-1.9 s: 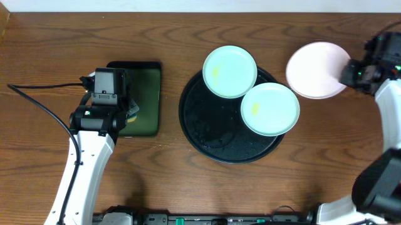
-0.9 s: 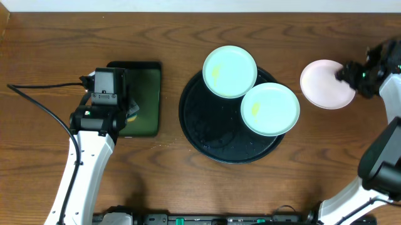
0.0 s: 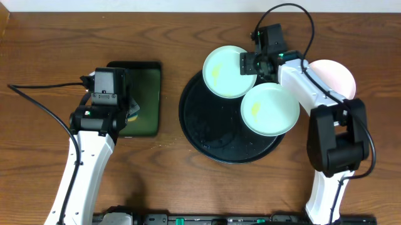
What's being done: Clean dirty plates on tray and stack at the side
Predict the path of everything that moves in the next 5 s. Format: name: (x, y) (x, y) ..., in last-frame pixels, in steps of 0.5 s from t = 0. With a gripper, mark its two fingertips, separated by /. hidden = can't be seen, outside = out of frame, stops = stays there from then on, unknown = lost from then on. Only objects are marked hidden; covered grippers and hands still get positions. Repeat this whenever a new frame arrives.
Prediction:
mint green plate: (229, 72) (227, 72) (207, 79) (203, 104) (211, 105) (209, 110) (207, 111) (207, 111) (207, 112) (208, 108) (209, 108)
green and yellow sponge: (127, 111) (128, 111) (130, 106) (134, 103) (134, 103) (135, 99) (139, 102) (139, 98) (138, 105) (137, 90) (164, 90)
left gripper: (136, 109)/(126, 114) (137, 108)/(127, 113) (140, 103)/(130, 109) (143, 97)/(133, 104) (143, 97)/(133, 104) (145, 94)/(135, 101) (146, 98)/(137, 104) (147, 94)/(137, 100) (145, 100)/(135, 107) (141, 89)/(132, 95) (165, 91)/(159, 99)
right gripper: (241, 64)/(244, 70) (244, 69)/(247, 72) (228, 70)/(231, 73) (221, 94)/(224, 97) (229, 96)/(232, 98) (227, 98)/(230, 101) stops

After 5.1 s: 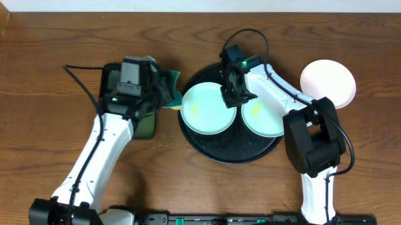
green and yellow sponge: (170, 91) (198, 102) (208, 104) (207, 100) (206, 97) (209, 107) (189, 91) (214, 105) (201, 109) (182, 84) (132, 97)
left gripper: (170, 91)/(165, 100) (198, 98)/(193, 107) (209, 100)/(205, 108) (210, 97)/(205, 106) (210, 94)/(206, 103) (212, 104)/(207, 112) (194, 91)/(187, 98) (217, 102)/(212, 111) (206, 109)/(198, 114) (187, 86)/(179, 92) (139, 95)/(130, 101)
right gripper: (226, 99)/(229, 102) (227, 99)/(230, 102) (227, 99)/(230, 102) (227, 99)/(229, 102) (226, 99)/(229, 102) (227, 99)/(229, 102) (227, 99)/(229, 102) (227, 99)/(229, 102) (226, 100)/(228, 103) (226, 98)/(229, 101) (228, 88)/(238, 88)

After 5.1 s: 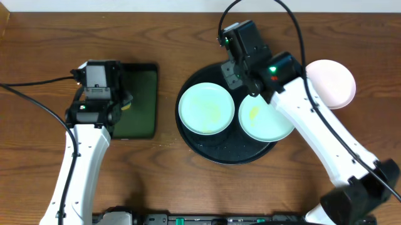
mint green plate: (206, 109) (206, 109) (206, 109) (209, 105) (221, 82) (223, 62) (221, 63) (251, 65) (322, 63) (340, 73) (332, 81)
right gripper: (229, 86)/(239, 85) (217, 103)/(227, 104) (217, 103)/(227, 103) (223, 99)/(227, 100) (225, 74)/(228, 76) (218, 48)/(223, 48) (219, 48)/(223, 47) (257, 54)/(261, 55) (349, 60)/(351, 63) (368, 76)/(370, 79) (357, 86)/(360, 88)

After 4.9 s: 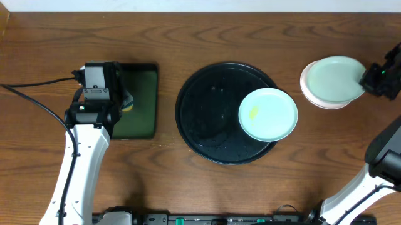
mint green plate: (336, 79) (327, 83) stops
mint green plate: (268, 115) (268, 115) (268, 115) (268, 115) (268, 114) (268, 113) (247, 105) (231, 106) (226, 109) stops
green and yellow sponge: (122, 101) (122, 101) (123, 101) (124, 100) (125, 100) (125, 100) (125, 100) (130, 95) (133, 101) stops
left gripper: (130, 98)/(121, 104) (130, 98)/(121, 104) (131, 98)/(121, 104) (132, 98)/(122, 103) (132, 97)/(123, 103) (132, 97)/(123, 103) (132, 97)/(123, 103) (137, 93)/(127, 99) (139, 96)/(130, 103) stops
right gripper: (360, 83)/(362, 85) (347, 89)/(354, 94) (326, 92)/(339, 100) (302, 111)/(309, 116) (290, 119)/(294, 122) (289, 116)/(292, 119) (271, 109)/(273, 111) (253, 109)/(255, 111) (247, 111)/(250, 113) stops

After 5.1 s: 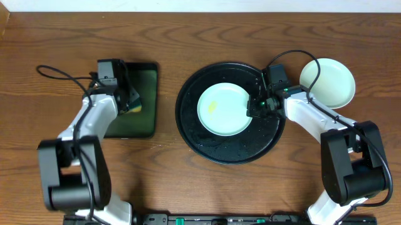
green and yellow sponge: (132, 102) (130, 98) (168, 99) (207, 107) (221, 109) (222, 105) (221, 99) (220, 94) (218, 106) (207, 97) (205, 91)
left gripper: (137, 96)/(128, 104) (135, 95)/(126, 101) (168, 96)/(162, 105) (206, 103)/(201, 113) (222, 106)/(217, 115) (224, 102)/(219, 111) (224, 98)/(218, 107) (224, 93)/(218, 102) (223, 105)/(217, 113) (213, 99)/(205, 105) (212, 95)/(204, 101)

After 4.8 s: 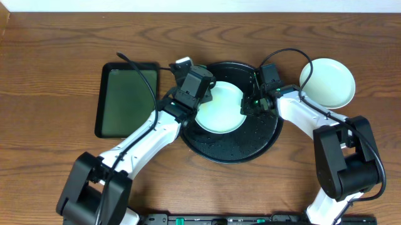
mint green plate: (220, 108) (220, 108) (220, 107) (222, 107) (234, 93) (236, 70) (237, 61) (238, 61) (239, 62) (267, 67) (302, 73)
green and yellow sponge: (201, 85) (214, 104) (211, 105) (190, 85) (158, 73) (136, 92) (127, 104) (125, 109) stops
left gripper: (209, 89)/(200, 95) (220, 105)/(212, 112) (216, 106)/(208, 112) (196, 87)/(188, 93) (164, 75)/(155, 81) (143, 88)/(134, 95) (134, 98)/(125, 105) (131, 98)/(121, 108) (128, 90)/(114, 107) stops
right gripper: (241, 109)/(243, 112) (241, 109)/(243, 112) (241, 109)/(243, 112) (243, 106)/(246, 108) (250, 90)/(253, 93) (245, 61)/(249, 60) (239, 47)/(244, 45) (237, 46)/(242, 44) (242, 48)/(247, 46) (274, 61)/(278, 61) (313, 78)/(317, 79)

